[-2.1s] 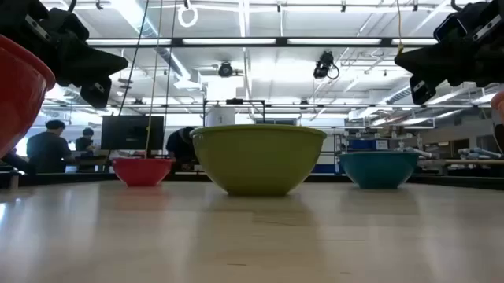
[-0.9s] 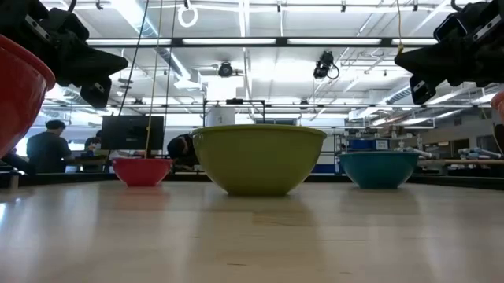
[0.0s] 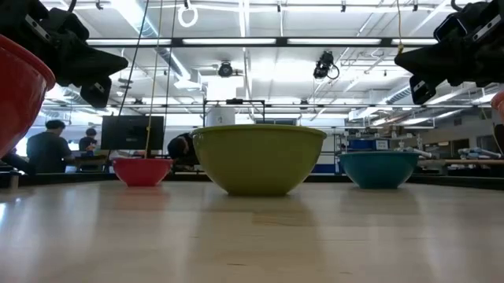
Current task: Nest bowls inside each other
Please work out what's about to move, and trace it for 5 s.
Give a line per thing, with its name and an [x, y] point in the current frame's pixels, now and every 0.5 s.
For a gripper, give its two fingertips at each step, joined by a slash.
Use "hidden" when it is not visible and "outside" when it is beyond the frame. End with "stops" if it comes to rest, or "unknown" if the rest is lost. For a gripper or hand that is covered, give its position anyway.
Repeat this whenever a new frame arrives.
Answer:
orange bowl: [499, 106] [499, 106] [499, 106] [499, 106] [499, 106] [499, 106] [499, 106] [499, 106] [499, 106] [490, 112] [466, 55]
robot's left gripper: [123, 62]/[123, 62] [123, 62]/[123, 62] [125, 59]/[125, 59] [128, 24]/[128, 24] [139, 53]/[139, 53] [143, 61]/[143, 48] [146, 80]/[146, 63] [156, 92]/[160, 77] [166, 88]/[172, 71] [173, 83]/[181, 68] [181, 70]/[187, 52]
robot's right gripper: [397, 60]/[395, 62] [397, 60]/[395, 62] [396, 47]/[395, 49] [383, 61]/[383, 63] [355, 71]/[356, 73] [423, 73]/[426, 80] outside outside outside outside [489, 82]/[489, 83]

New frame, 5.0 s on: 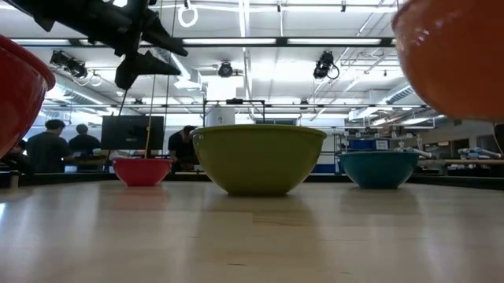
orange bowl: [466, 55] [393, 52] [320, 50] [247, 47] [246, 48] [242, 48] [228, 47] [158, 37] [49, 23] [16, 67] hidden
robot's left gripper: [181, 70]/[187, 52] [187, 48]/[193, 29] [192, 24]/outside [198, 23]/outside [192, 16]/[204, 1] [201, 33]/[214, 24] [200, 45]/[202, 45] [157, 61]/[157, 61] outside outside outside
robot's right gripper: [489, 82]/[489, 83] [393, 53]/[394, 54] [333, 57]/[334, 58] [282, 57]/[283, 58] [285, 58]/[286, 58] [279, 51]/[280, 51] [273, 47]/[276, 49] outside outside/[301, 20] [296, 38]/[307, 55] [313, 97]/[326, 110]

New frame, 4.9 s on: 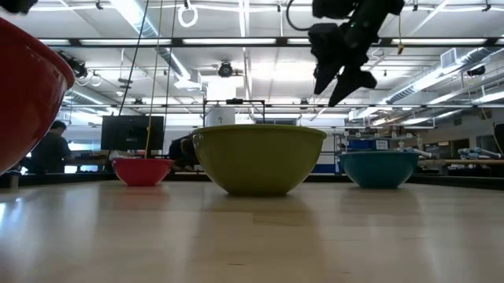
green bowl: [258, 157] [258, 157] [262, 157] [253, 146] [225, 123] [187, 90] [138, 45] [91, 3] hidden hidden hidden
robot's left gripper: outside outside outside [106, 65]/[122, 49] [175, 69]/[187, 57] [176, 87]/[179, 86] [144, 81]/[144, 80] outside outside outside outside
robot's right gripper: [316, 93]/[330, 106] [302, 132]/[317, 143] [301, 151]/[313, 157] [276, 139]/[277, 140] [252, 116]/[254, 117] [247, 100]/[249, 102] [246, 44]/[253, 56] [266, 52]/[273, 62] [269, 70]/[276, 80] [272, 74]/[279, 83] [334, 122]/[342, 124]

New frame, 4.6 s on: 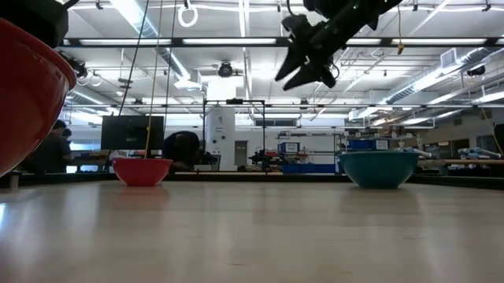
teal bowl: [379, 168] [379, 168] [379, 168] [376, 168] [340, 151] [288, 122] [277, 110] [269, 101] [242, 97] [217, 95] hidden
robot's left gripper: outside outside [15, 62]/[20, 41] [52, 73]/[62, 56] [111, 85]/[124, 73] [188, 91]/[200, 82] [229, 94]/[240, 87] [236, 88]/[247, 80] [231, 96]/[232, 95] [188, 80]/[188, 80] [57, 22]/[56, 21]
robot's right gripper: [276, 79]/[284, 88] [343, 125]/[352, 126] [389, 147]/[398, 146] [396, 171]/[405, 171] [351, 163]/[352, 164] [297, 128]/[298, 128] [296, 112]/[297, 112] [289, 108]/[290, 109] [279, 101]/[283, 104] [273, 11]/[278, 30] [301, 28]/[308, 43]

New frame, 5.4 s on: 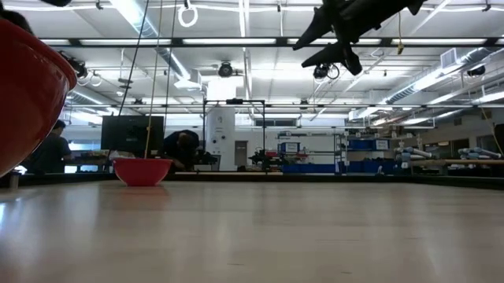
small pink-red bowl: [142, 171] [142, 171] [142, 171] [142, 171] [142, 171] [142, 171] [142, 171] [143, 165] [84, 76] [14, 13] hidden
robot's left gripper: outside outside outside [68, 93]/[63, 89] [127, 135]/[135, 135] [119, 161]/[127, 162] [131, 166]/[133, 166] [136, 158]/[137, 158] [101, 86]/[101, 85] [29, 12]/[28, 11] outside
robot's right gripper: [294, 49]/[303, 65] [287, 59]/[297, 76] [288, 60]/[297, 76] [287, 64]/[297, 79] [286, 63]/[296, 79] [286, 58]/[296, 75] [287, 59]/[298, 75] [288, 60]/[299, 76] [303, 86]/[317, 98] [299, 84]/[313, 97] [297, 80]/[310, 94]

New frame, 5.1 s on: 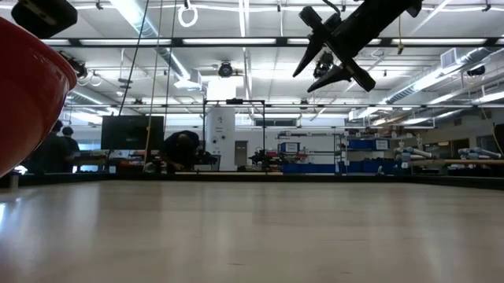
robot's left gripper: outside outside outside [46, 53]/[7, 25] [202, 14]/[202, 0] outside outside outside [141, 33]/[141, 33] [130, 28]/[130, 28] [135, 38]/[135, 38]
robot's right gripper: [295, 78]/[308, 92] [288, 69]/[300, 85] [288, 70]/[300, 86] [292, 75]/[305, 90] outside/[261, 14] outside outside outside [340, 9]/[340, 9] [364, 14]/[364, 14] [373, 23]/[372, 23]

